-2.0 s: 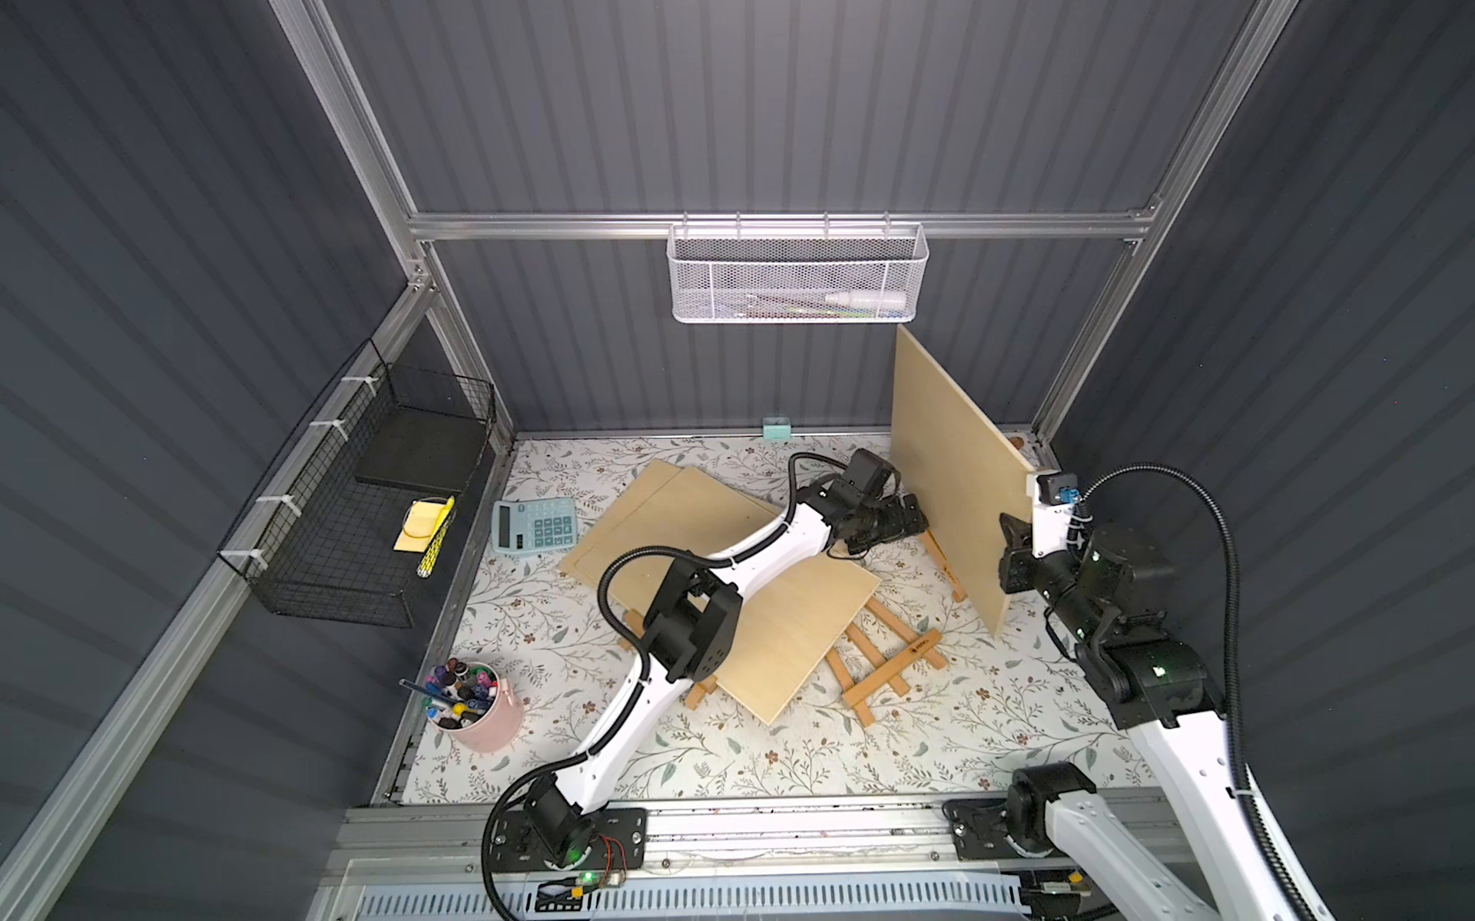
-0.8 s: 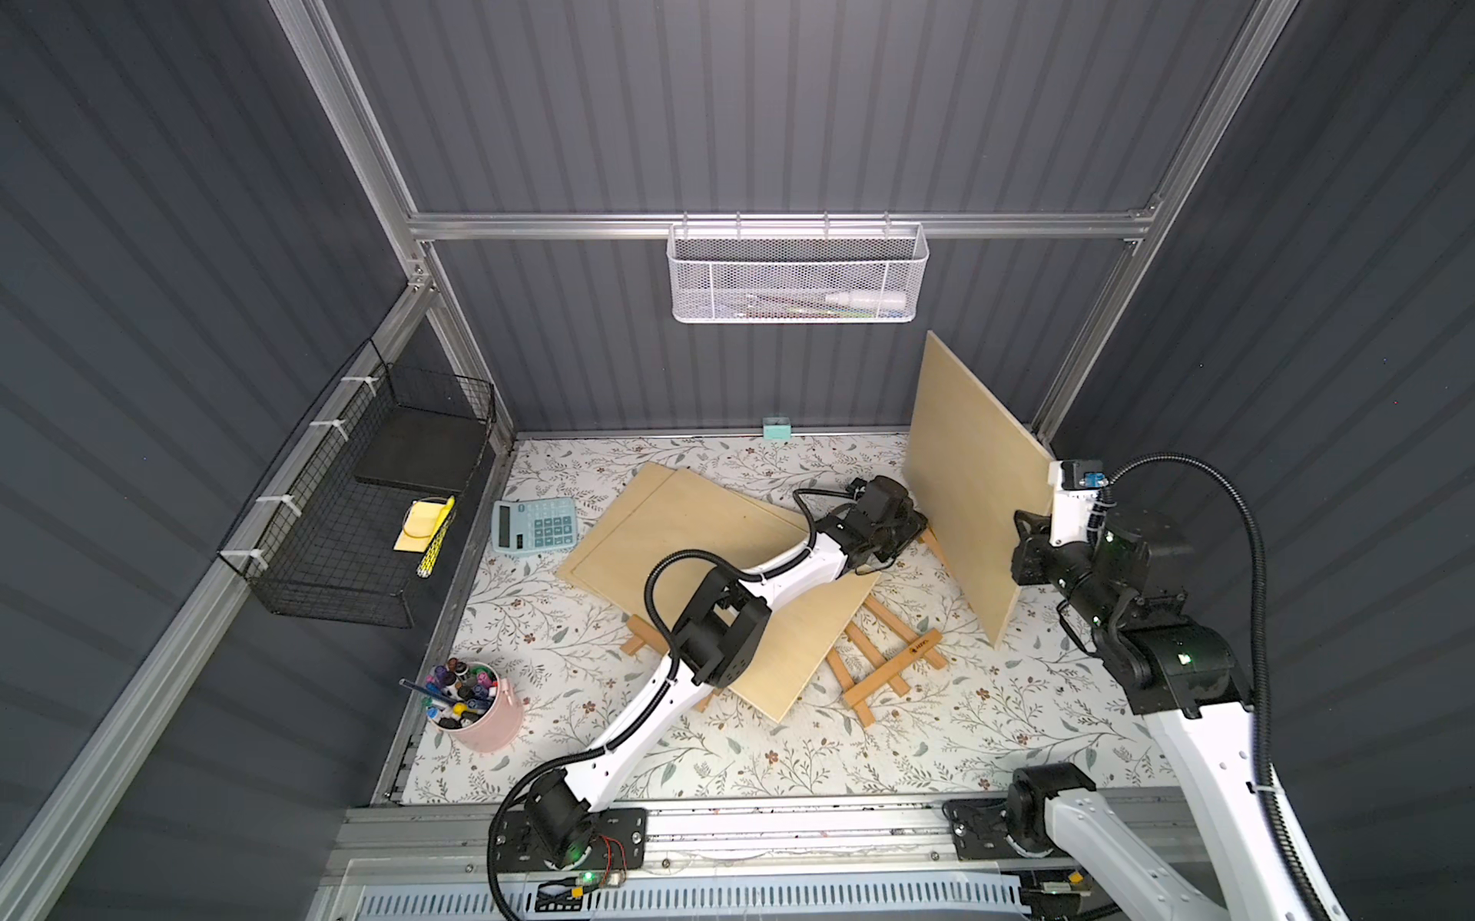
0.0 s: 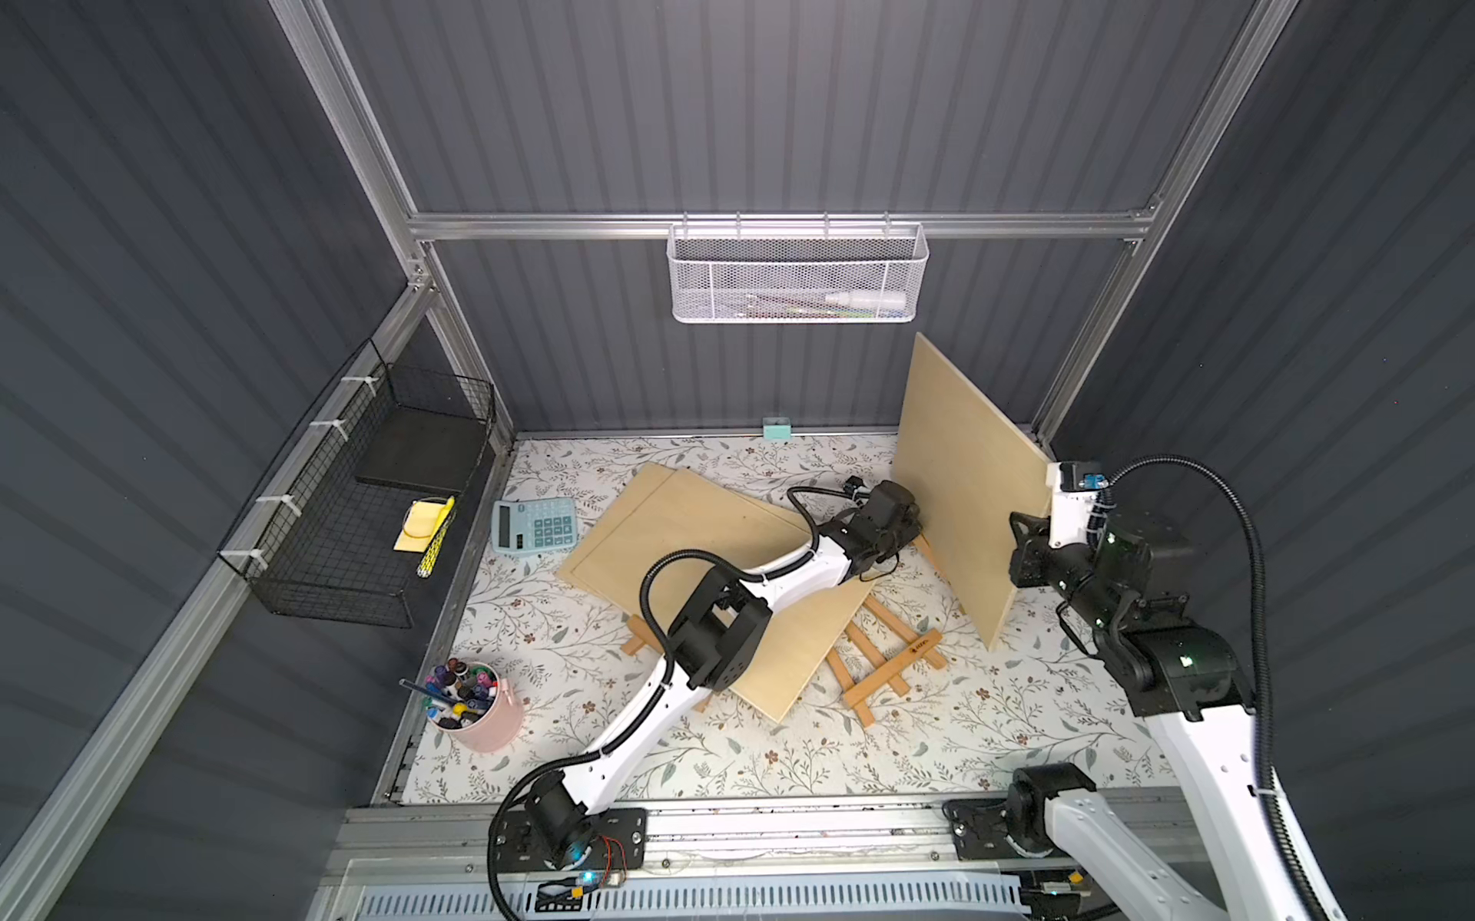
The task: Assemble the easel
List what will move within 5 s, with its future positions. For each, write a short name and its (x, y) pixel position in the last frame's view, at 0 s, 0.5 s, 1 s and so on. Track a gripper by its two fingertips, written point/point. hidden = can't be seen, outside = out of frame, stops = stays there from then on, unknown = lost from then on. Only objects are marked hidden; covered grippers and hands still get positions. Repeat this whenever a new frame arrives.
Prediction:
large plywood board: (968, 486) (957, 486) (947, 484) (941, 471) (946, 467) (954, 476) (956, 479) (956, 479) (961, 476) (983, 460) (991, 454)
small wooden easel frame: (947, 546) (930, 546) (914, 545) (907, 542) (909, 543) (916, 550) (917, 553) (917, 553) (923, 550) (953, 538) (964, 531)
robot's left gripper: (901, 522)/(909, 516) (868, 512)/(877, 508) (862, 510)/(871, 506) (854, 505)/(862, 501) (858, 509)/(867, 504) (863, 519)/(873, 514) (806, 499)/(843, 482) (691, 520)/(731, 501) (688, 529)/(729, 511) stops
robot's right gripper: (1011, 515)/(1015, 515) (996, 519)/(1000, 518) (997, 540)/(1001, 540) (982, 564)/(1023, 571) (1001, 559)/(1070, 573) (1042, 488)/(1126, 493) (880, 546)/(935, 534) (841, 582)/(892, 582) (840, 586)/(890, 590) (864, 556)/(913, 565) (882, 554)/(930, 565)

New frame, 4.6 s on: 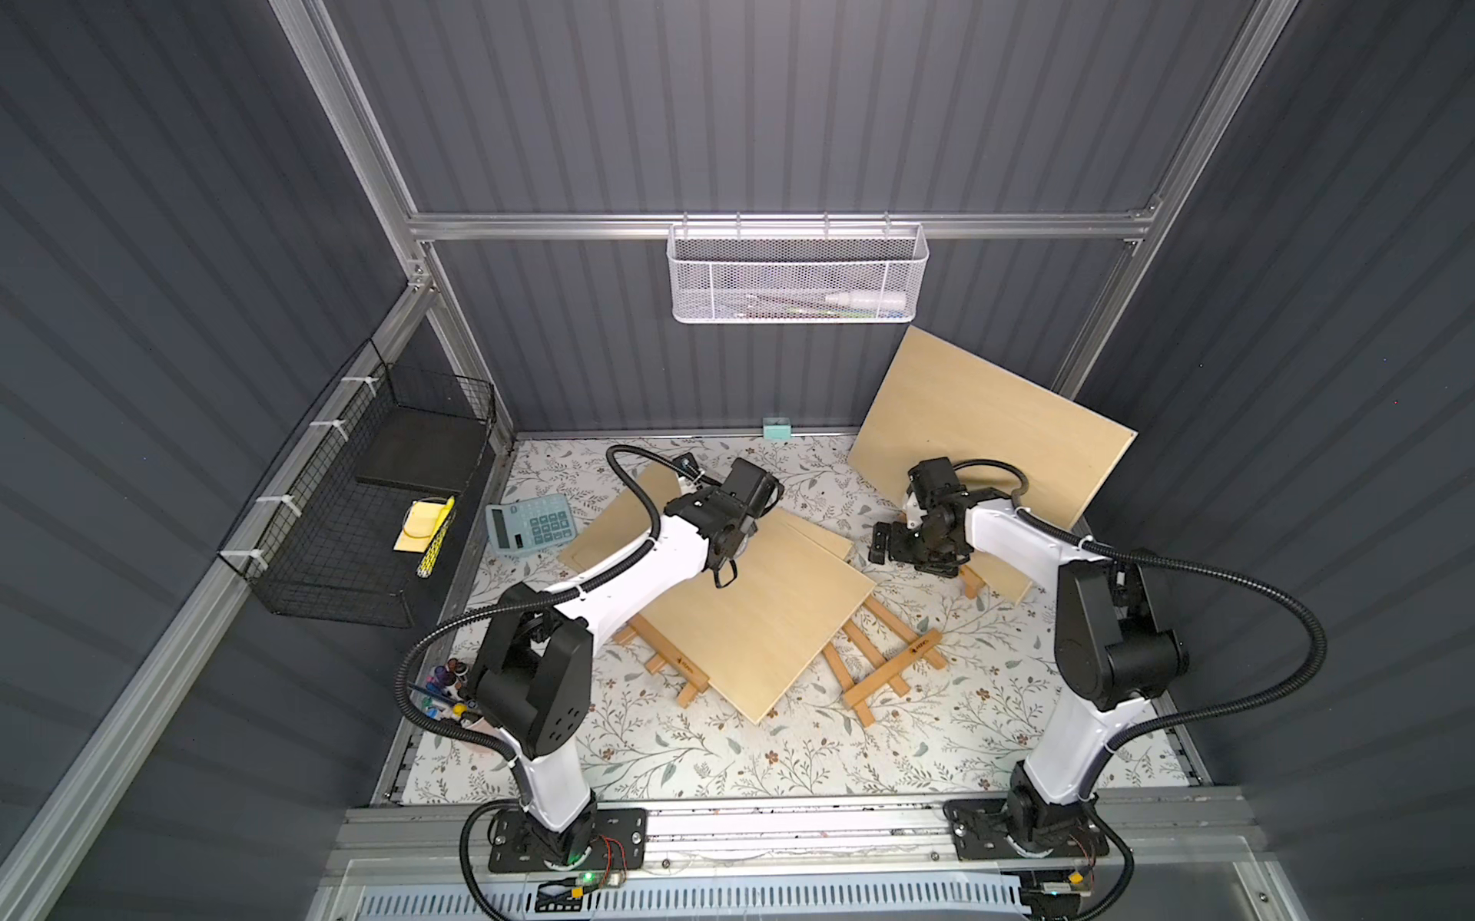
robot's left gripper: (687, 531)/(728, 513) (687, 532)/(728, 515) (695, 534)/(736, 518) (749, 531)/(791, 522) (850, 516)/(895, 515) (925, 543)/(964, 531) (928, 551)/(964, 539) (916, 556)/(950, 548) stops
robot's right gripper: (872, 556)/(921, 566) (882, 561)/(931, 573) (887, 533)/(938, 542) (1020, 533)/(1079, 568) (1016, 569)/(1061, 615) (1023, 567)/(1071, 612) (1018, 568)/(1070, 610) (1019, 571)/(1072, 613) (1019, 583)/(1071, 627) (1019, 588)/(1069, 632) (1118, 462)/(1181, 509)

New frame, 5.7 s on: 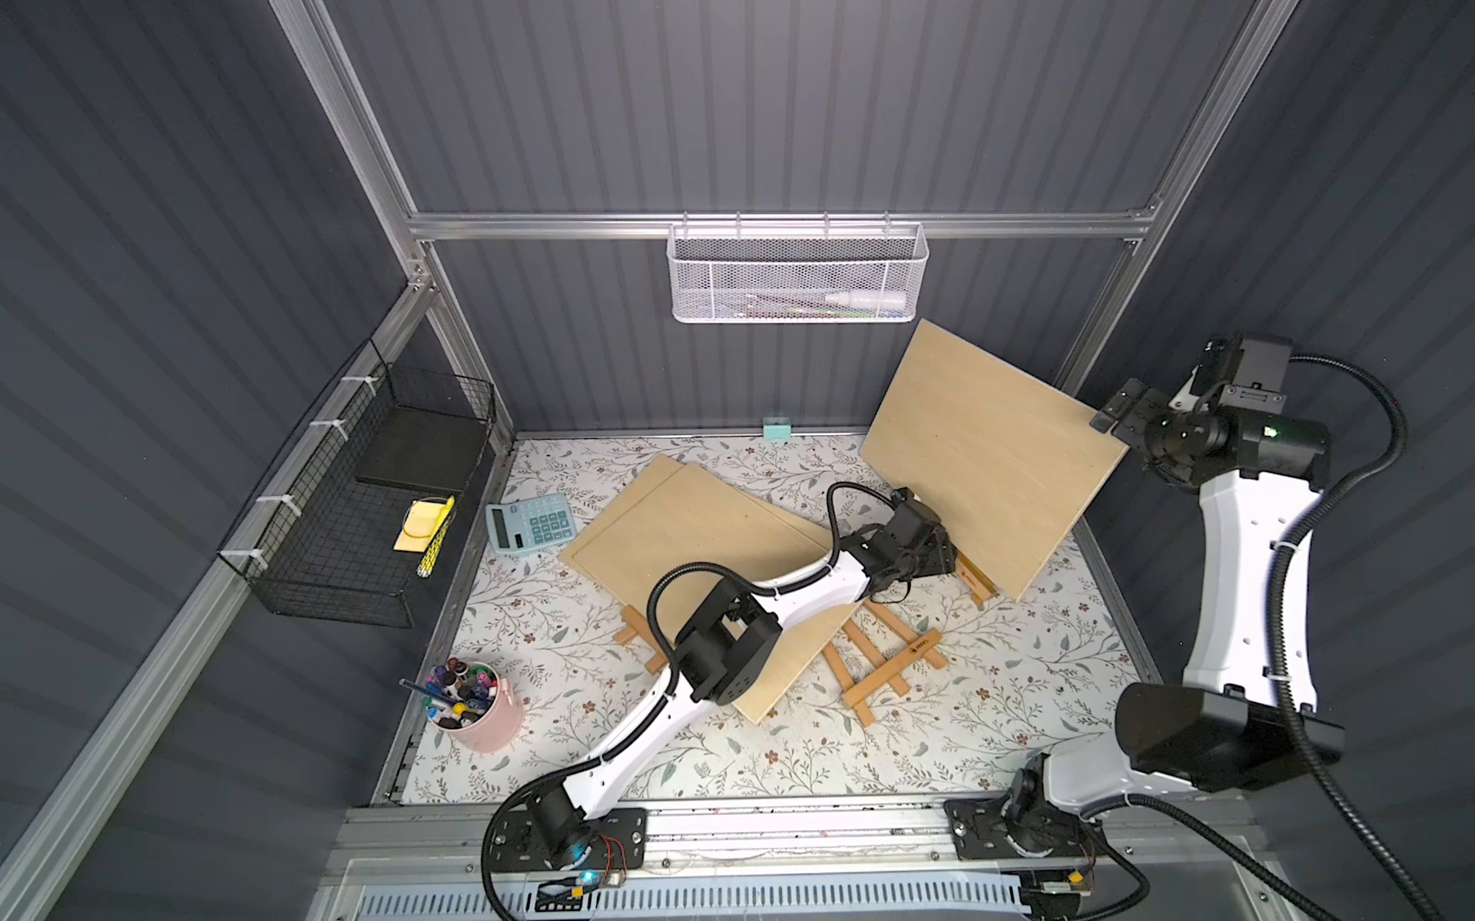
large plywood board: (993, 456) (993, 456) (993, 456) (993, 456) (992, 456) (984, 454) (984, 457) (979, 456) (972, 453) stops
robot's left gripper: (914, 553)/(948, 548) (913, 552)/(947, 547) (911, 550)/(945, 545) (904, 551)/(938, 545) (893, 553)/(927, 548) (889, 554)/(923, 551) (888, 554)/(923, 552) (882, 555)/(917, 554) (879, 557)/(914, 555) (864, 540)/(906, 539) (849, 497)/(895, 496)
robot's right gripper: (1105, 410)/(1167, 449) (1096, 420)/(1156, 457) (1108, 458)/(1163, 502) (1126, 484)/(1172, 534) (1070, 530)/(1114, 577) (1039, 545)/(1081, 576) (1036, 535)/(1085, 562) (1027, 517)/(1059, 532) (1034, 533)/(1051, 541) (1051, 547)/(1066, 557) (1045, 570)/(1057, 581)

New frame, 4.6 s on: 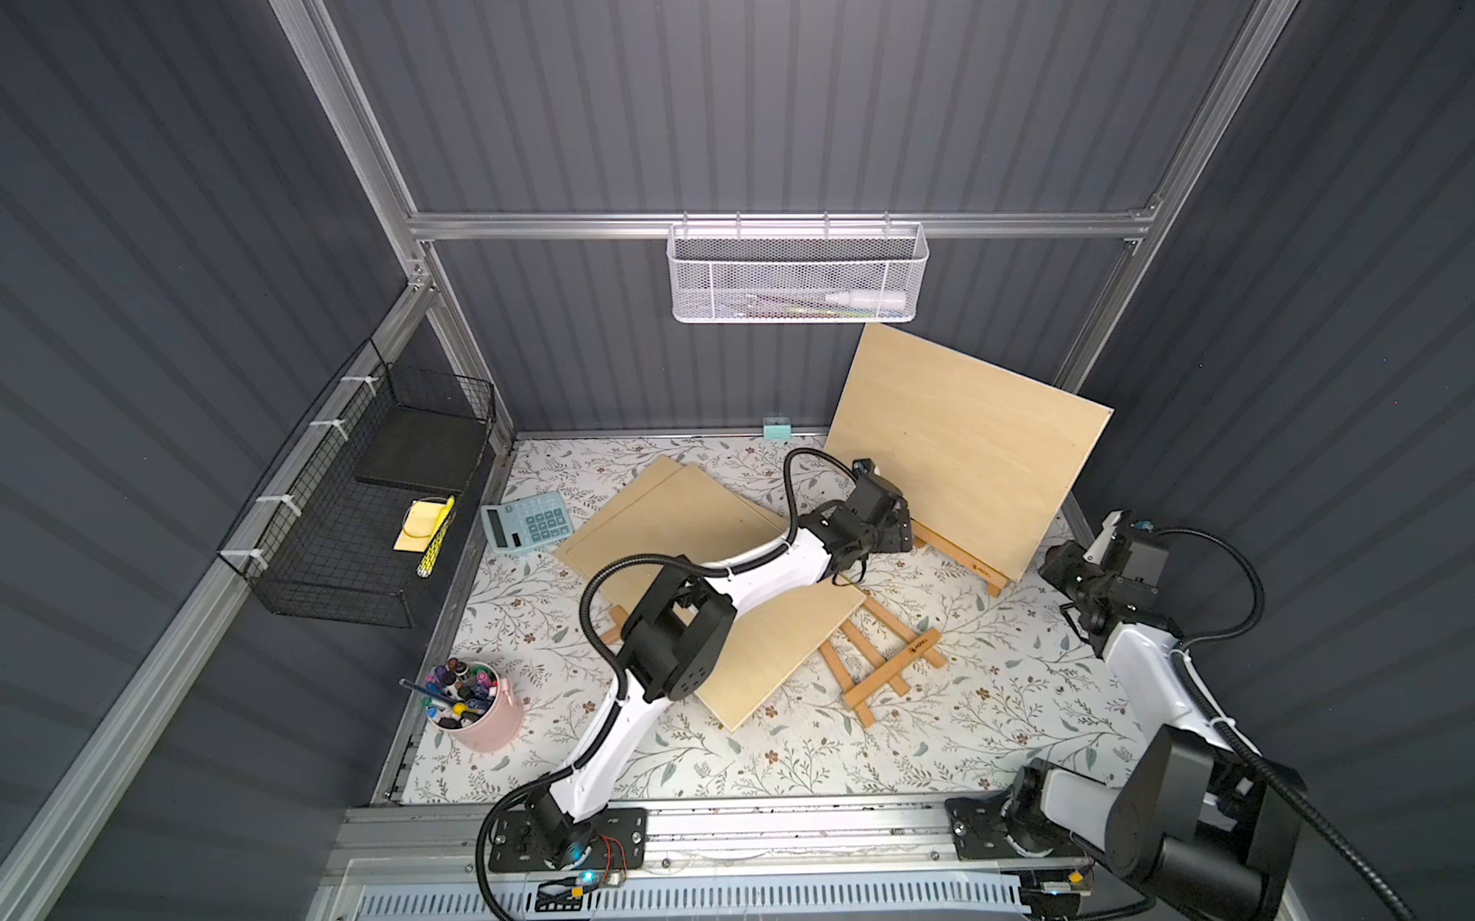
robot's left gripper: (863, 525)/(906, 524) (834, 480)/(881, 478) (806, 445)/(849, 448) (800, 435)/(839, 439) (800, 451)/(840, 455) (811, 456)/(856, 463) (812, 476)/(857, 485) (808, 474)/(853, 484) (805, 477)/(853, 486) stops
robot's right gripper: (1051, 550)/(1065, 560) (1043, 576)/(1055, 588) (1044, 580)/(1057, 596) (1014, 570)/(1046, 606) (1010, 558)/(1031, 583) (1000, 573)/(1014, 589) (981, 577)/(993, 591) (983, 564)/(999, 581) (1027, 586)/(1044, 610) (1017, 588)/(1033, 612) (997, 584)/(1014, 608)

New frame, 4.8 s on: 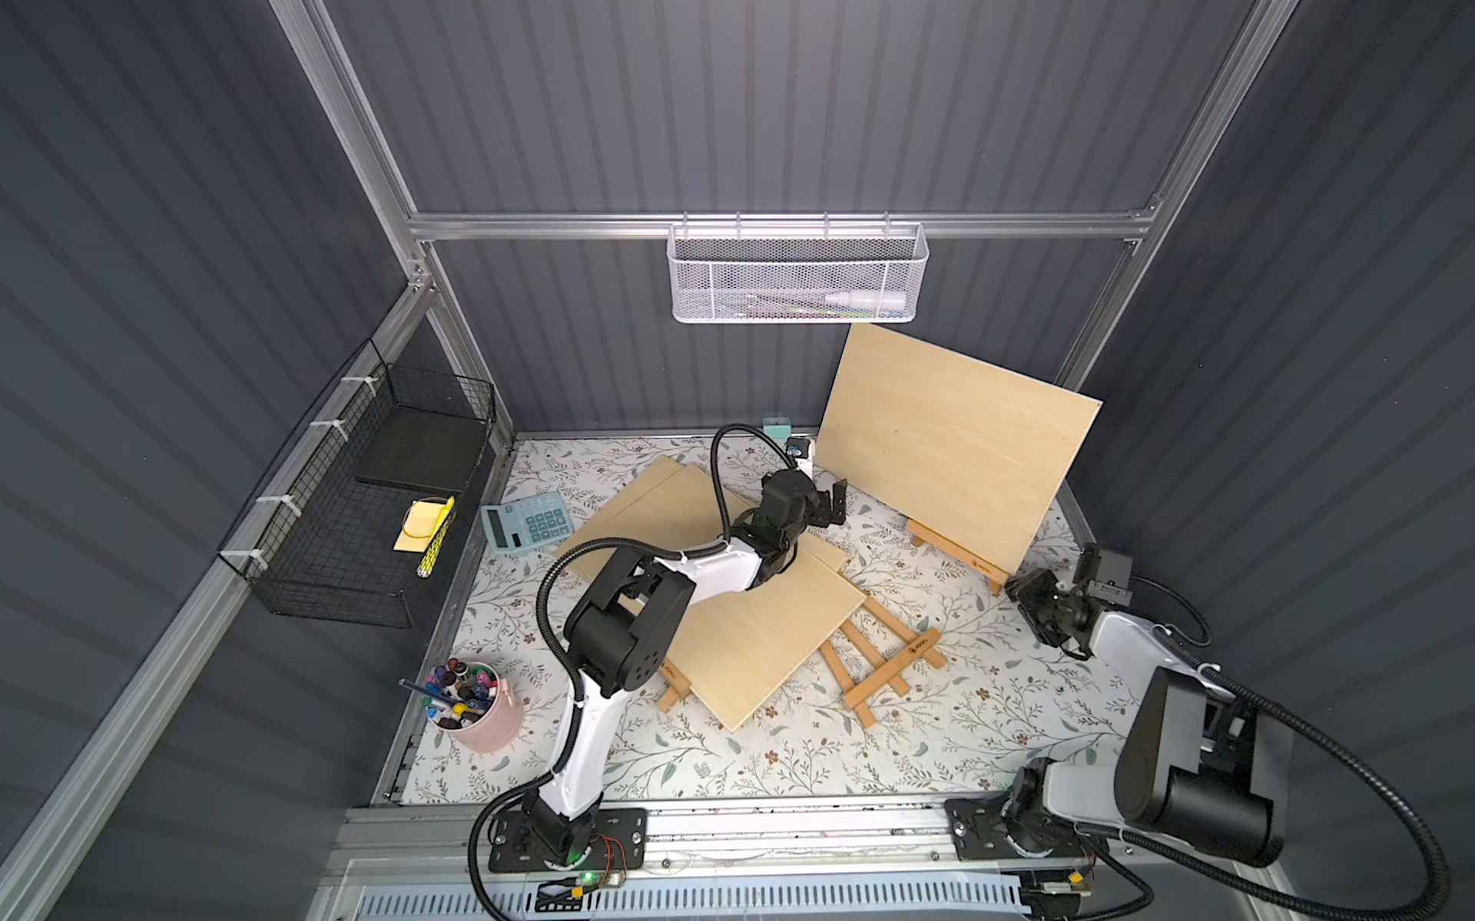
large plywood board: (954, 444) (934, 439) (926, 437) (926, 437) (926, 437) (926, 437) (924, 437) (917, 437) (880, 440) stops
small wooden easel frame: (963, 530) (950, 521) (945, 518) (945, 518) (945, 518) (945, 518) (943, 517) (940, 516) (913, 532) stops
robot's left gripper: (794, 475)/(843, 482) (793, 477)/(842, 484) (799, 469)/(849, 476) (797, 501)/(845, 511) (803, 502)/(851, 514) (818, 483)/(868, 497) (827, 490)/(876, 506) (835, 490)/(884, 508) (877, 519)/(927, 539) (863, 545)/(912, 551) (872, 545)/(919, 537)
robot's right gripper: (1007, 584)/(1024, 608) (979, 579)/(996, 602) (1041, 548)/(1062, 580) (1048, 478)/(1074, 495) (1034, 493)/(1053, 495) (1023, 494)/(1036, 496) (1000, 489)/(1008, 488) (989, 490)/(991, 489) (952, 500)/(954, 499) (927, 507)/(929, 506) (941, 489)/(943, 488)

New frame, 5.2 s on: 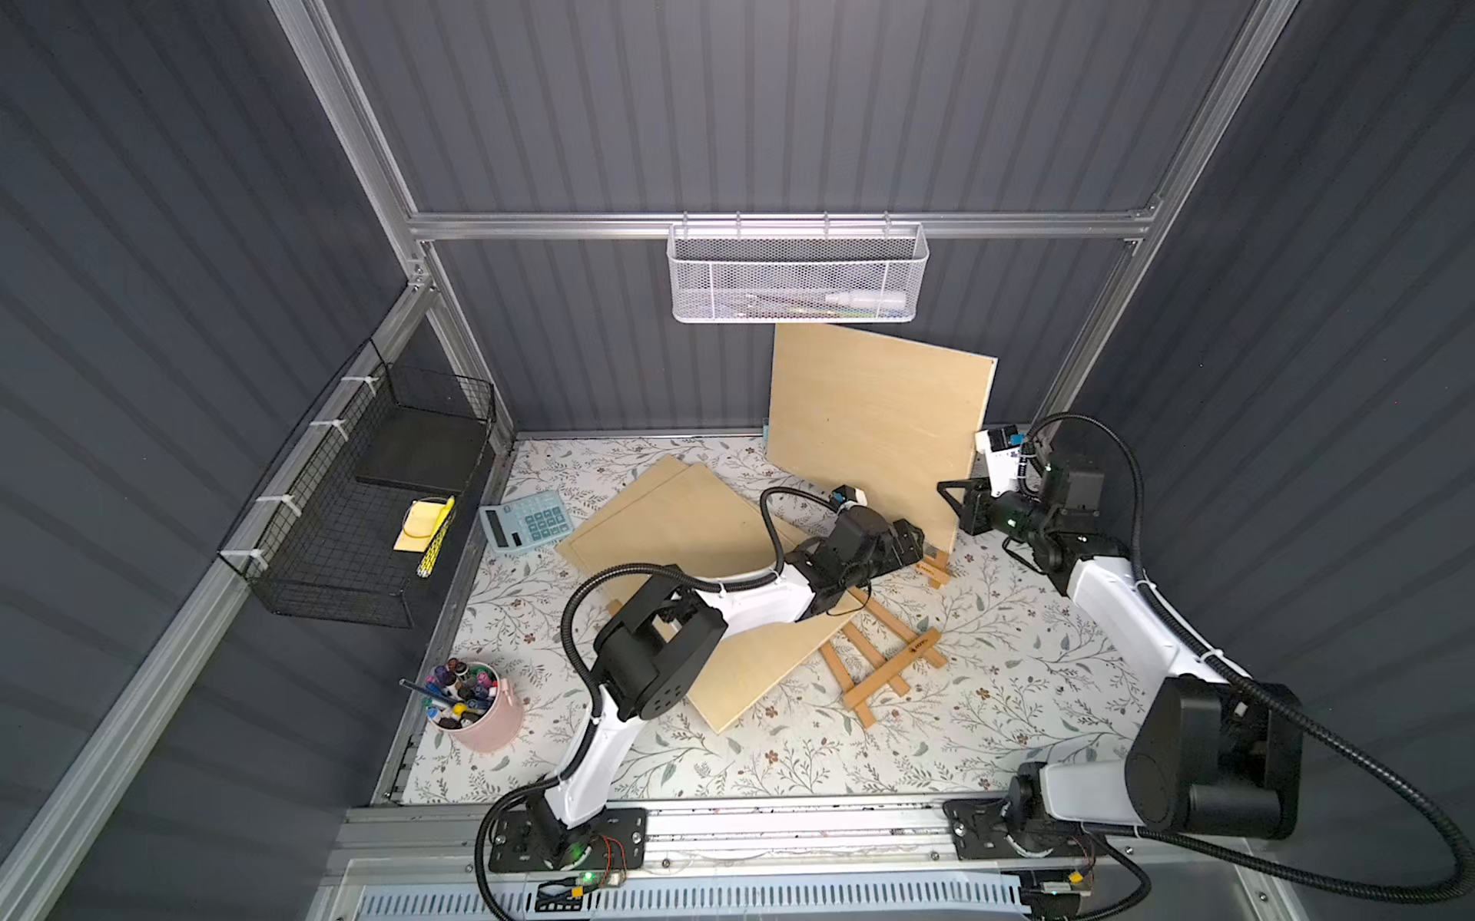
large plywood board: (876, 433) (885, 431) (890, 431) (892, 433) (911, 443) (922, 452) (926, 460) (947, 453) (980, 443) (982, 424) (993, 417)
small wooden easel frame: (917, 536) (917, 536) (917, 536) (906, 539) (899, 535) (900, 536) (901, 539) (940, 538) (989, 539) (985, 548) (996, 550)
robot's left gripper: (876, 550)/(920, 533) (875, 559)/(912, 533) (880, 551)/(900, 533) (871, 529)/(879, 524) (862, 519)/(869, 514) (864, 523)/(871, 518) (863, 523)/(870, 518) (855, 519)/(874, 501) (871, 523)/(897, 510) (922, 517)/(956, 516) (923, 550)/(954, 551)
robot's right gripper: (943, 484)/(946, 484) (952, 479)/(956, 479) (956, 480)/(959, 479) (951, 485)/(955, 485) (950, 506)/(954, 506) (968, 544)/(972, 544) (949, 551)/(953, 551) (964, 548)/(969, 548) (991, 536)/(995, 536) (1006, 480)/(1011, 480) (1023, 466)/(1027, 466)

